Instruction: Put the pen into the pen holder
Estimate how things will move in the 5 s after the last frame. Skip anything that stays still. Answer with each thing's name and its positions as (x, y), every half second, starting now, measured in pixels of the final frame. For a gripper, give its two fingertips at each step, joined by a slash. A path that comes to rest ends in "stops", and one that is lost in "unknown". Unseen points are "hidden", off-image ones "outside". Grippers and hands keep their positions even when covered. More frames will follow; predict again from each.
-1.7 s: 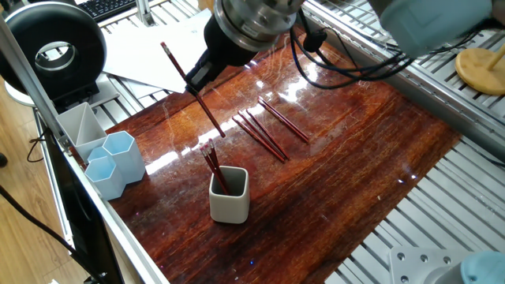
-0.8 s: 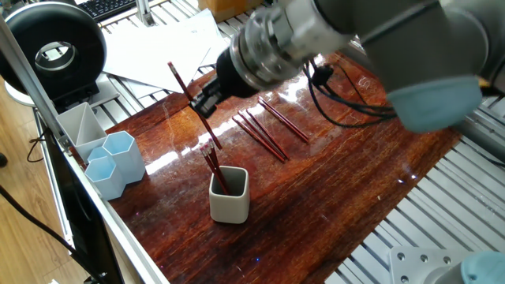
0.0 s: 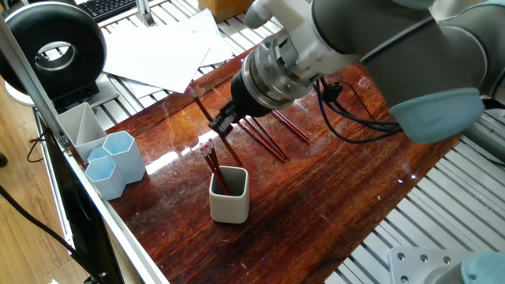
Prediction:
red pencil: (216, 127) (213, 126) (210, 125) (208, 124) (208, 131) (209, 138) (211, 145) (212, 149) (217, 152) (221, 155) (222, 160)
gripper: (217, 126)/(217, 126) (221, 131)/(221, 131) (213, 127)/(213, 127) (206, 122)/(207, 122) (205, 127)/(206, 127) (208, 136)/(208, 136) (211, 143)/(211, 142) (212, 145)/(212, 145) (213, 152)/(217, 148) (215, 161)/(224, 150) (216, 163)/(226, 151)

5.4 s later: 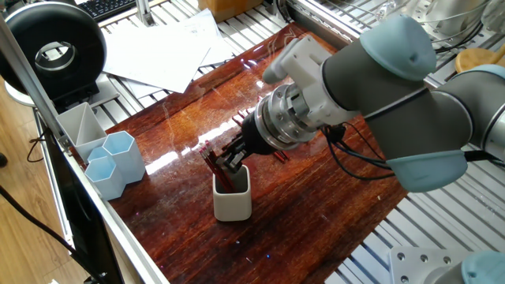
gripper: (217, 162)/(227, 151) (235, 162)/(243, 153) (276, 148)/(284, 138) (291, 143)/(297, 135) (281, 148)/(287, 140) (283, 150)/(289, 144) (280, 149)/(286, 143) (278, 146)/(282, 142) stops

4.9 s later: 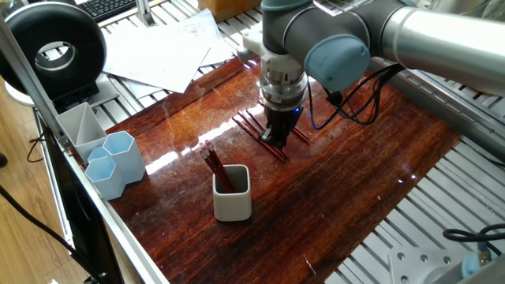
gripper: (278, 149)/(283, 144) (274, 144)/(278, 140) (280, 138)/(285, 133) (277, 128)/(283, 123) (275, 127)/(282, 122) (270, 124)/(278, 118) (262, 125)/(268, 120) (257, 127)/(264, 122) (253, 122)/(260, 117) (249, 124)/(256, 119) (249, 130)/(256, 126)

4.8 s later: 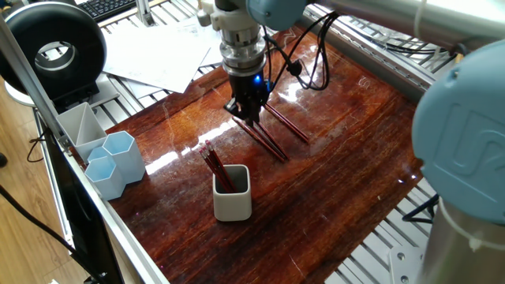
gripper: (249, 126)/(256, 122) (249, 133)/(256, 129) (253, 138)/(259, 134) (253, 139)/(262, 133) (249, 138)/(257, 132) (249, 136)/(257, 130) (248, 136)/(256, 130) (247, 136)/(254, 131) (250, 133)/(251, 133) (248, 132)/(248, 131) (245, 126)/(246, 126)

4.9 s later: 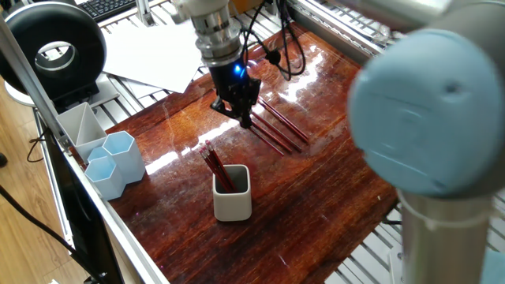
red pencil: (256, 133) (246, 130) (237, 126) (231, 122) (227, 118) (223, 114) (221, 112) (221, 110) (216, 97) (208, 84) (202, 74)
gripper: (246, 126)/(246, 126) (239, 122)/(240, 121) (224, 115)/(224, 114) (224, 108)/(224, 108) (223, 103)/(223, 103) (214, 105)/(214, 104) (211, 102)/(212, 102) (213, 101)/(213, 101) (207, 85)/(208, 84) (195, 74)/(195, 74) (192, 63)/(192, 63)

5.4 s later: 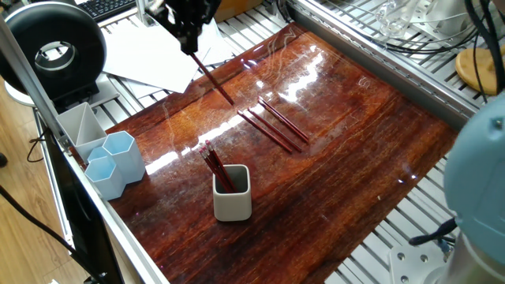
red pencil: (201, 66) (186, 58) (175, 54) (180, 64) (185, 75) (201, 83) (203, 85) (204, 100) (210, 114) (217, 127) (216, 137)
gripper: (186, 50)/(186, 50) (171, 40)/(171, 40) (163, 36)/(163, 36) (168, 49)/(168, 48) (179, 63)/(180, 63) (196, 72)/(196, 72) (195, 76)/(196, 76) (198, 95)/(198, 95) (205, 109)/(205, 109) (209, 117)/(209, 117) (210, 128)/(211, 128)

